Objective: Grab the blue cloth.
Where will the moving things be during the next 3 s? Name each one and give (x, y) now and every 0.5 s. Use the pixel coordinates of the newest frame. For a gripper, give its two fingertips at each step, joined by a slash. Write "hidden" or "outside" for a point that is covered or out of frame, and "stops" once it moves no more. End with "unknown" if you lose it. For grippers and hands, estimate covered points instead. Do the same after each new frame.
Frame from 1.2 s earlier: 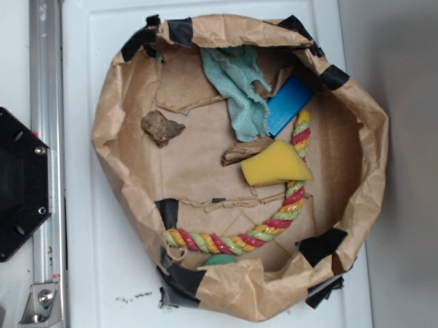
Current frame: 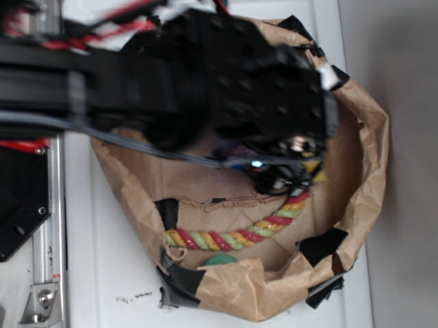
yellow sponge: (290, 164) (302, 160) (313, 155) stops
multicolored twisted rope: (259, 201) (269, 198) (279, 195) stops
black robot gripper: (282, 179)/(257, 116) (289, 170)/(252, 107) (296, 161)/(248, 97) (284, 149)/(231, 83) (291, 128)/(242, 68) (291, 135)/(248, 74) (279, 163)/(242, 97)

